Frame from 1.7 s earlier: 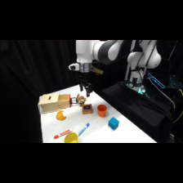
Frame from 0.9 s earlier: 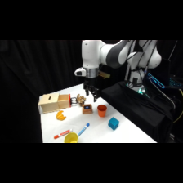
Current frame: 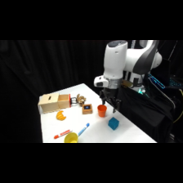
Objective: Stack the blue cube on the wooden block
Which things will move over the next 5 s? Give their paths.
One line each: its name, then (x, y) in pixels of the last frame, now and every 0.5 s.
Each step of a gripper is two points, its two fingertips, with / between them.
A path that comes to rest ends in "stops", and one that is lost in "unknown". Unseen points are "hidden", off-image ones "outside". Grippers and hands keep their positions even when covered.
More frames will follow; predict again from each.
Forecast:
blue cube: (114, 124) (114, 124) (114, 124) (114, 124) (114, 124) (113, 124) (113, 124) (113, 123) (113, 117) (107, 110) (99, 104)
gripper: (104, 104)/(114, 112) (107, 109)/(118, 118) (110, 113)/(120, 122) (109, 115)/(118, 125) (109, 118)/(118, 127) (109, 119)/(118, 128) (110, 121)/(115, 126) (111, 121)/(116, 126) (110, 116)/(115, 121) (105, 110)/(110, 114) (95, 101)/(98, 105)

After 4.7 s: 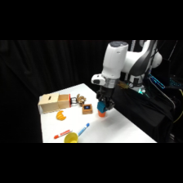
blue cube: (103, 107) (96, 101) (90, 95) (87, 95) (87, 99) (87, 102) (87, 105) stops
gripper: (100, 106)/(105, 110) (91, 98)/(94, 102) (87, 93)/(89, 97) (87, 95)/(88, 98) (87, 98)/(87, 101) (87, 101)/(88, 104) (87, 104)/(87, 107) (87, 105)/(87, 108) (86, 105)/(87, 109) (86, 102)/(87, 109) (86, 99)/(87, 106)

